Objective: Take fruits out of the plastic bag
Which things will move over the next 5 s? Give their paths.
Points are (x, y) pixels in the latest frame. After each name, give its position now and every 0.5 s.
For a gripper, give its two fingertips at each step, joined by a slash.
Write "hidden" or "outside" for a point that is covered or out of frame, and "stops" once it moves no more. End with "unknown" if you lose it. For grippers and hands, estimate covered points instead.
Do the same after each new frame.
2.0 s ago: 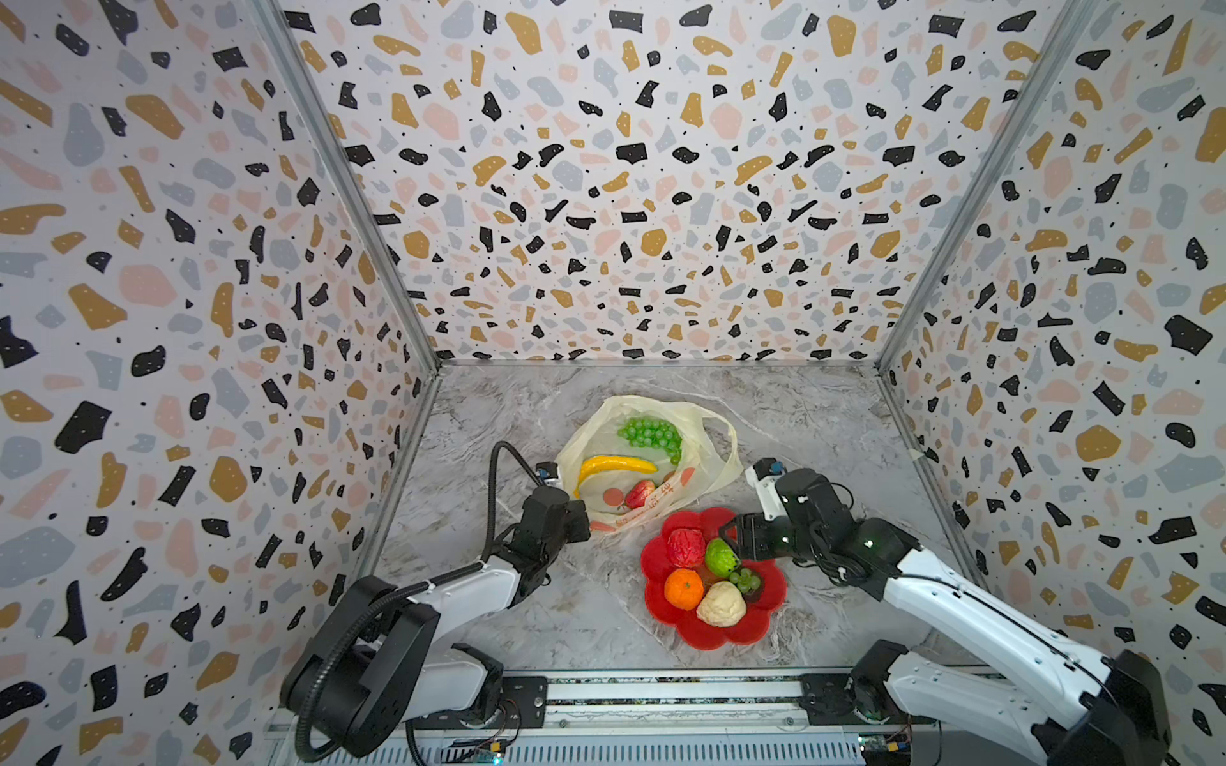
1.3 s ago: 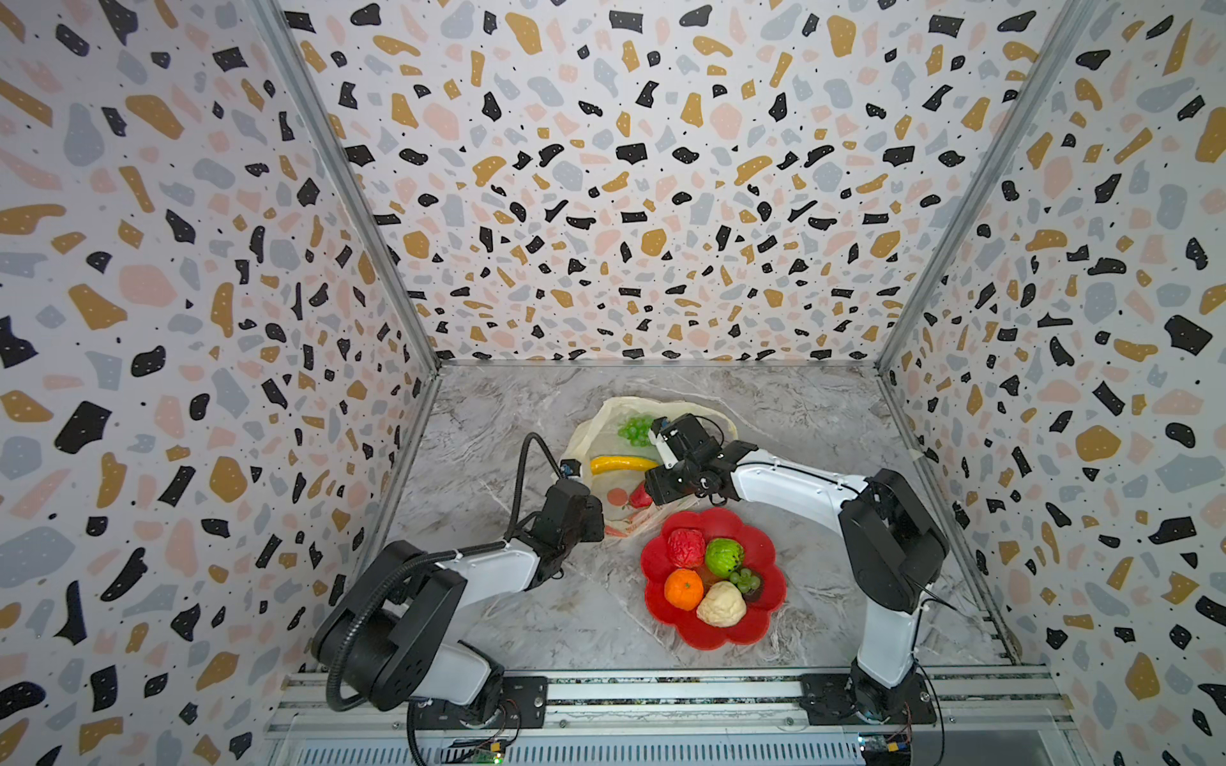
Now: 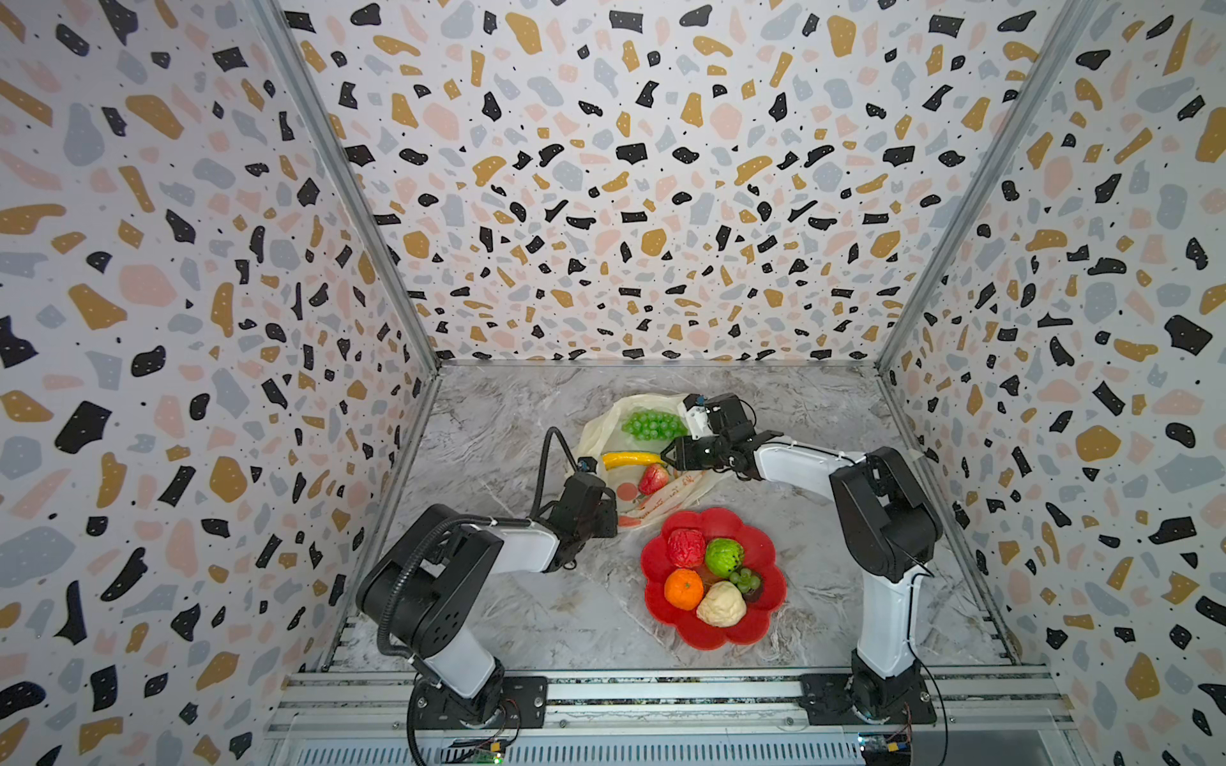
strawberry: (653, 479) (653, 479) (653, 480) (651, 480) (669, 481) (697, 498) (712, 546) (715, 563) stops
robot's right gripper: (661, 456)/(672, 455) (661, 461)/(668, 461) (663, 460)/(665, 460) (657, 456)/(658, 456) (663, 449)/(665, 449) (702, 468)/(703, 467) (717, 528)/(718, 527) (721, 552)/(723, 552) (715, 562)/(716, 561) (708, 567)/(717, 561) (713, 523)/(733, 513)

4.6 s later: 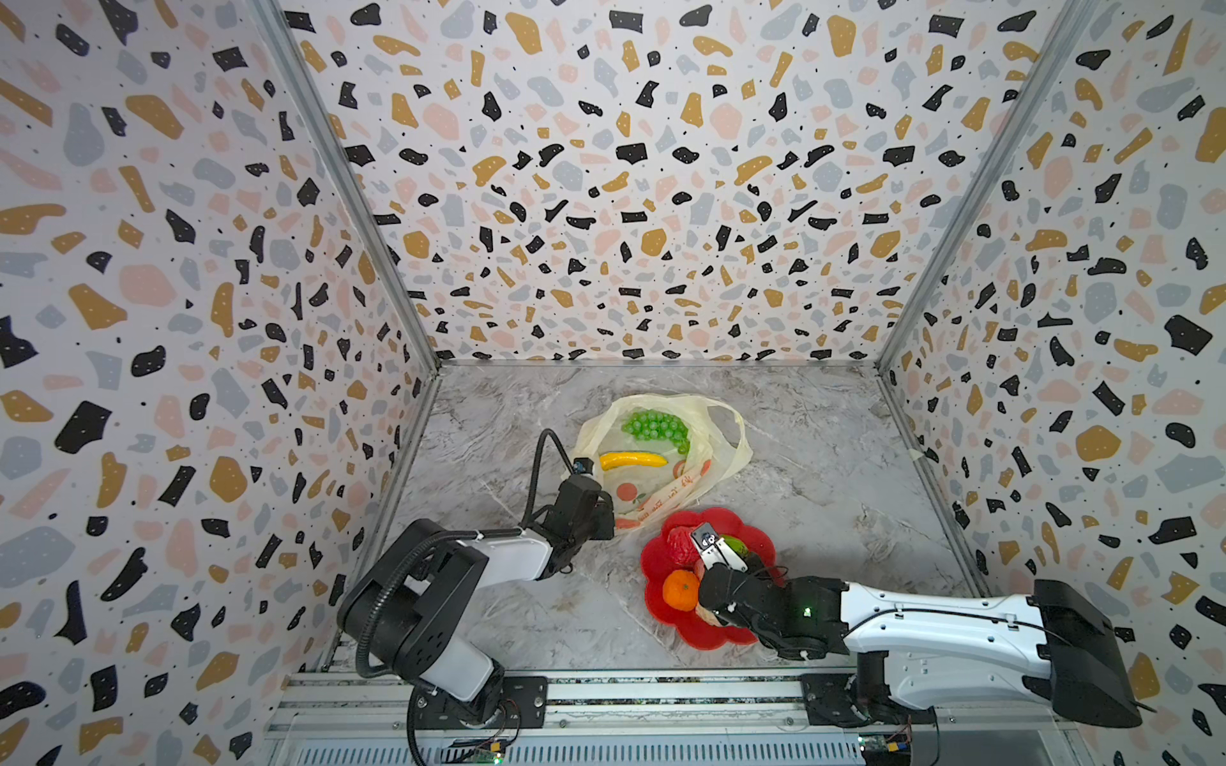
pale yellow plastic bag: (659, 458) (647, 460) (638, 462) stops
yellow banana: (632, 460) (620, 460) (611, 460) (609, 460) (609, 460) (609, 461) (610, 460) (629, 460) (673, 476) (716, 492) (740, 517)
robot's left gripper: (607, 507)/(607, 507) (593, 498)/(593, 498) (569, 499)/(569, 499) (568, 500)/(568, 500) (569, 500)/(570, 500) (570, 500)/(570, 500) (568, 499)/(568, 499) (558, 499)/(559, 499) stops
robot's right gripper: (707, 568)/(719, 559) (712, 504)/(733, 496) (641, 463)/(662, 449) (628, 469)/(643, 451) (628, 470)/(640, 454) (629, 471)/(633, 465) (639, 464)/(642, 457) (652, 467)/(657, 460) (696, 488)/(704, 482) (749, 536)/(758, 533) (775, 568)/(785, 568)

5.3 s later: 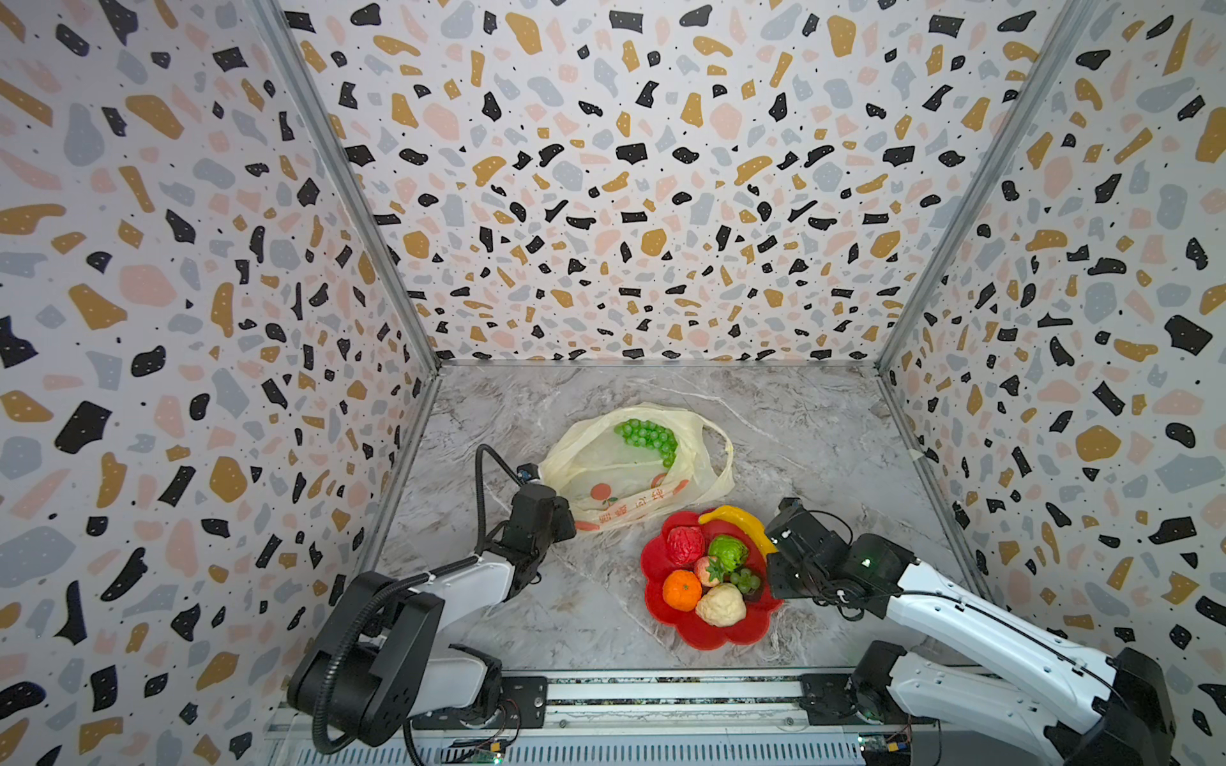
yellow banana: (743, 525) (751, 543) (753, 547) stops
robot's left gripper: (561, 506)/(561, 506) (561, 506)/(561, 506) (561, 506)/(561, 506) (561, 506)/(561, 506) (569, 507)/(569, 507) (581, 503)/(581, 503) stops
robot's right gripper: (772, 574)/(782, 574) (776, 588)/(786, 588) (771, 589)/(787, 589) (763, 578)/(789, 577) (720, 507)/(745, 502) (641, 468)/(661, 460) (650, 458)/(668, 451) (644, 449)/(667, 432) (626, 444)/(646, 407) (633, 443)/(649, 405) (628, 445)/(640, 413)

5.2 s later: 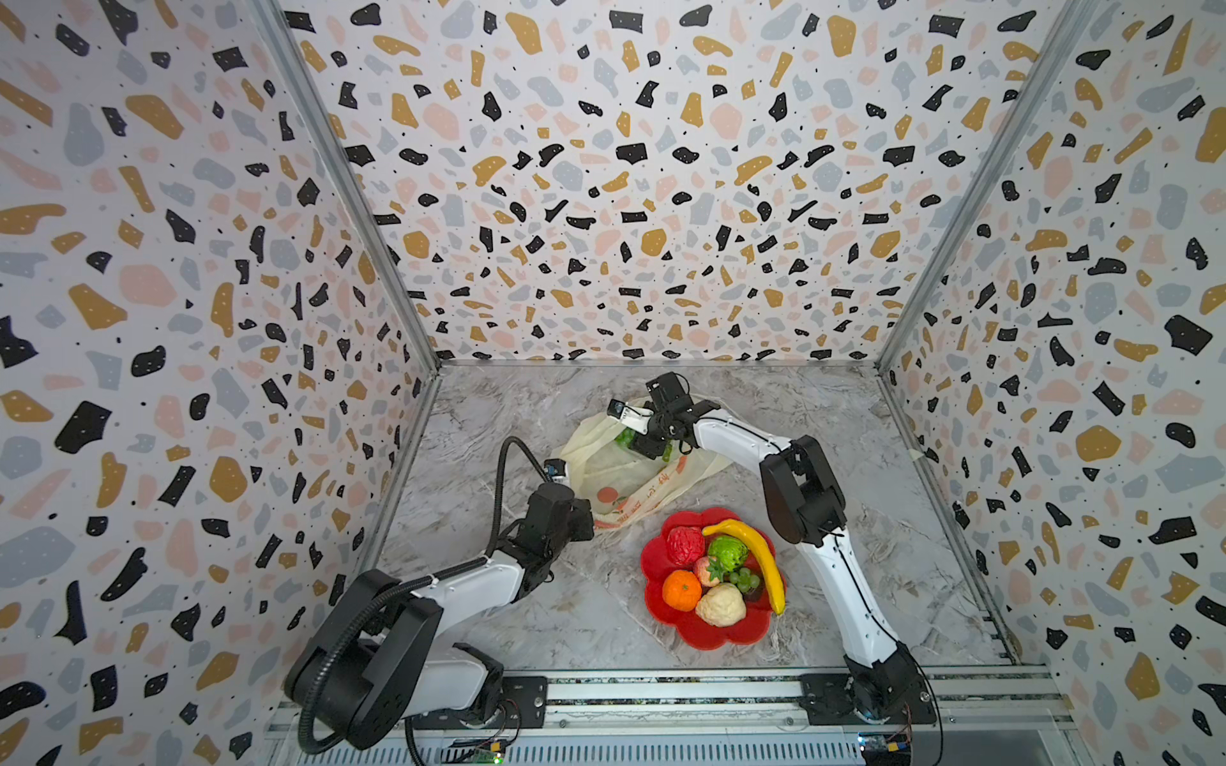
pale yellow plastic bag: (644, 462) (638, 479) (640, 480) (642, 480) (641, 479) (638, 475) (632, 470) (618, 465) stops
green grape bunch: (646, 442) (636, 460) (642, 460) (647, 461) (642, 462) (637, 460) (636, 459) (639, 489) (659, 549) (676, 585) (676, 592)
robot's left gripper: (584, 502)/(584, 502) (583, 504)/(583, 504) (581, 505)/(581, 505) (581, 505)/(581, 505) (581, 505)/(581, 505) (580, 505)/(580, 505) (566, 500)/(566, 500) (550, 498)/(550, 498) stops
robot's right gripper: (627, 448)/(637, 422) (627, 468)/(635, 444) (639, 469)/(651, 438) (638, 475)/(653, 442) (631, 463)/(639, 446) (630, 452)/(634, 441) (632, 464)/(636, 453) (635, 479)/(642, 468) (663, 554)/(672, 543) (683, 578)/(694, 569) (681, 587)/(693, 576)

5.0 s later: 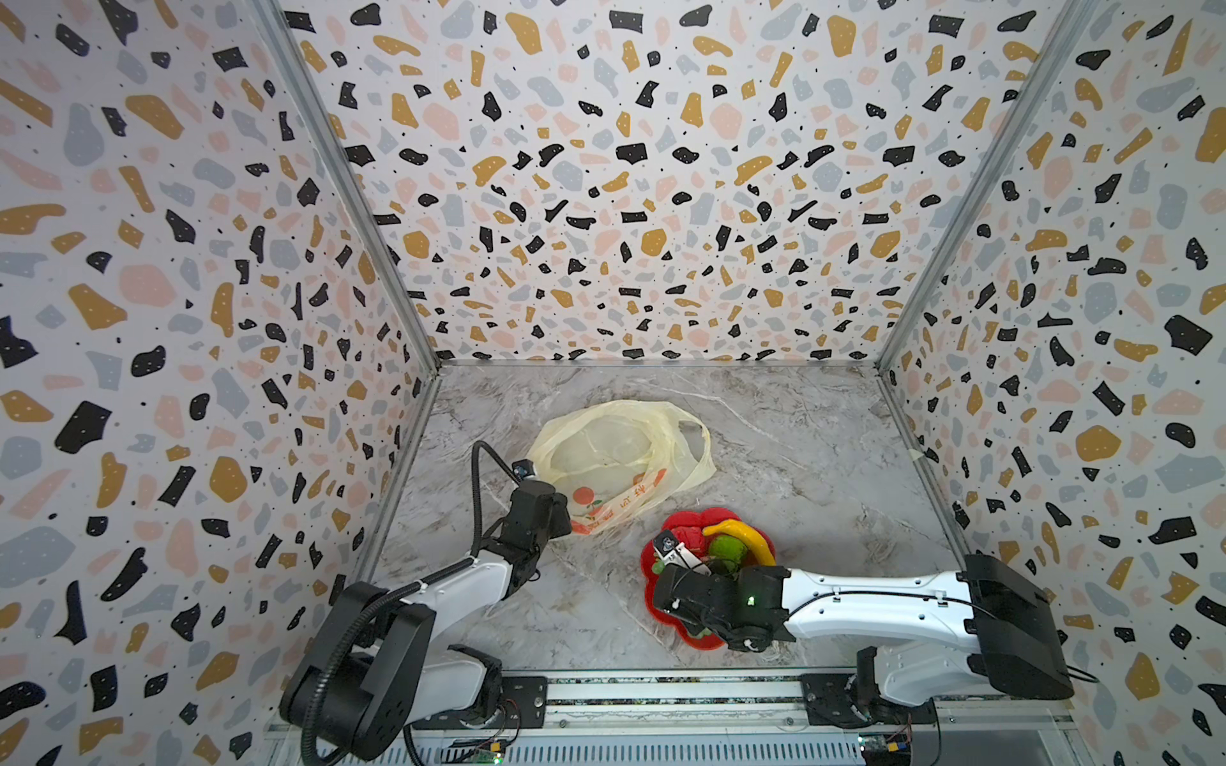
pale yellow plastic bag: (615, 462) (617, 462) (617, 462) (617, 462) (618, 462) (629, 451) (667, 419) (688, 396) (676, 401) (668, 407) (663, 408)
robot's left gripper: (553, 502)/(553, 502) (554, 503)/(554, 503) (554, 504)/(554, 504) (554, 504)/(554, 504) (555, 504)/(555, 504) (562, 506)/(562, 506) (614, 425)/(615, 425) (622, 404)/(642, 403) (591, 401)/(627, 397) (541, 451)/(580, 443) (516, 487)/(554, 476)
robot's right gripper: (681, 587)/(693, 576) (669, 587)/(688, 570) (650, 603)/(685, 569) (644, 615)/(681, 574) (642, 609)/(681, 568) (683, 558)/(726, 534) (737, 559)/(774, 555) (748, 577)/(780, 578) (768, 590)/(798, 598) (771, 614)/(799, 623) (766, 638)/(785, 646)

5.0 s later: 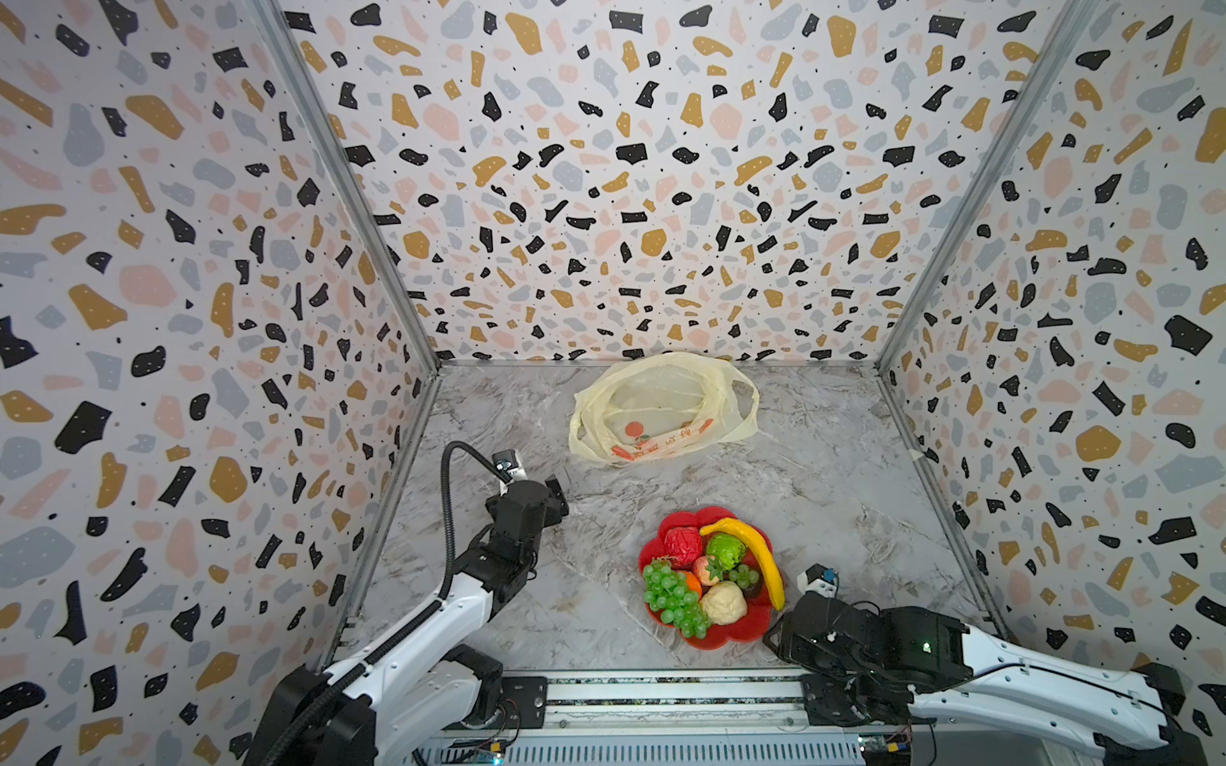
strawberry: (707, 569) (707, 569) (707, 568) (699, 561) (683, 544) (667, 518) (659, 500) stops
yellow banana: (757, 553) (757, 553) (756, 553) (745, 542) (724, 518) (704, 492) (695, 475) stops
green grape bunch: (674, 596) (674, 596) (674, 595) (667, 591) (655, 574) (642, 549) (634, 530) stops
red scalloped bowl: (709, 576) (709, 576) (708, 576) (700, 568) (683, 550) (668, 524) (661, 506) stops
wrinkled red fruit: (682, 544) (682, 544) (682, 544) (673, 539) (654, 525) (640, 502) (632, 486) stops
orange: (684, 586) (684, 586) (684, 586) (677, 579) (664, 563) (650, 537) (644, 519) stops
bumpy green fruit: (724, 550) (724, 550) (724, 549) (715, 542) (694, 523) (678, 497) (670, 481) stops
small dark green fruit: (743, 576) (743, 576) (743, 576) (735, 567) (717, 543) (699, 516) (692, 498) stops
beige pear: (722, 603) (722, 603) (722, 603) (715, 594) (702, 570) (686, 542) (680, 523) stops
robot's left gripper: (516, 487)/(554, 476) (516, 487)/(555, 477) (516, 486)/(555, 475) (516, 486)/(555, 474) (516, 485)/(555, 474) (516, 485)/(555, 474) (517, 486)/(555, 475) (517, 487)/(556, 476) (502, 486)/(548, 470) (440, 498)/(488, 465) (441, 506)/(490, 483)
robot's right gripper: (766, 638)/(785, 646) (756, 633)/(766, 640) (751, 626)/(756, 631) (741, 612)/(744, 616) (726, 585)/(729, 588) (706, 551)/(708, 554) (698, 532)/(704, 540) (700, 527)/(710, 539) (736, 515)/(757, 528) (811, 461)/(863, 473) (813, 471)/(864, 477)

